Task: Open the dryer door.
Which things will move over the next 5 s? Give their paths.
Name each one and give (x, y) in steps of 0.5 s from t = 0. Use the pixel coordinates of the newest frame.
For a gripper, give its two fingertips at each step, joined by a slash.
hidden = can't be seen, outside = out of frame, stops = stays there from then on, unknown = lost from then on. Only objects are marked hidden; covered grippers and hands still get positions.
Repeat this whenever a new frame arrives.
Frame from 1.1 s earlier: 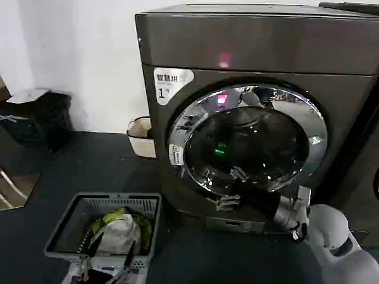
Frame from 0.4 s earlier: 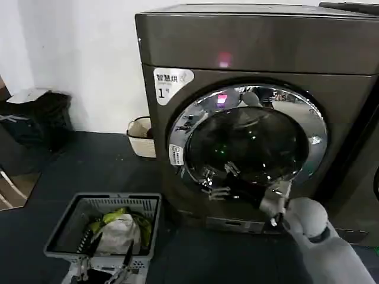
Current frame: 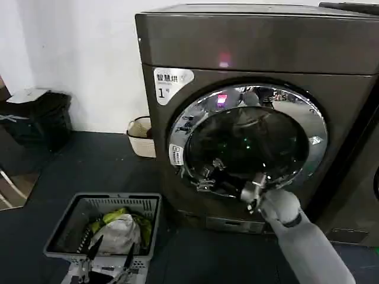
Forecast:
round chrome-rimmed dryer door: (248, 142) (247, 144) (247, 147) (250, 156) (256, 174) (261, 186) (263, 189) (263, 189) (302, 208) (340, 213) (358, 212)
robot's left gripper: (107, 239)/(135, 245) (108, 240)/(136, 247) (101, 238)/(129, 242) (85, 225)/(111, 225) (86, 191)/(108, 197) (113, 169)/(129, 177) (158, 167)/(171, 180) (200, 184)/(210, 202) (234, 201)/(243, 225) (274, 224)/(283, 254) (320, 237)/(333, 270)
robot's right gripper: (178, 171)/(190, 153) (165, 165)/(177, 149) (166, 179)/(176, 159) (176, 215)/(180, 190) (197, 260)/(194, 226) (230, 275)/(223, 237) (272, 253)/(272, 220) (353, 208)/(376, 190) outside outside outside

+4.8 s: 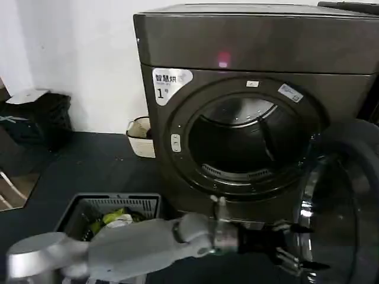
round chrome-rimmed dryer door: (349, 214) (368, 211) (370, 210) (372, 210) stops
robot's left gripper: (297, 234)/(308, 266) (345, 235)/(362, 269) (367, 217)/outside (367, 198)/outside (374, 171)/outside (282, 160)/(301, 186) (204, 179)/(214, 202) (137, 193)/(141, 216) (92, 209)/(89, 232) (70, 214)/(62, 238) (66, 213)/(57, 237)

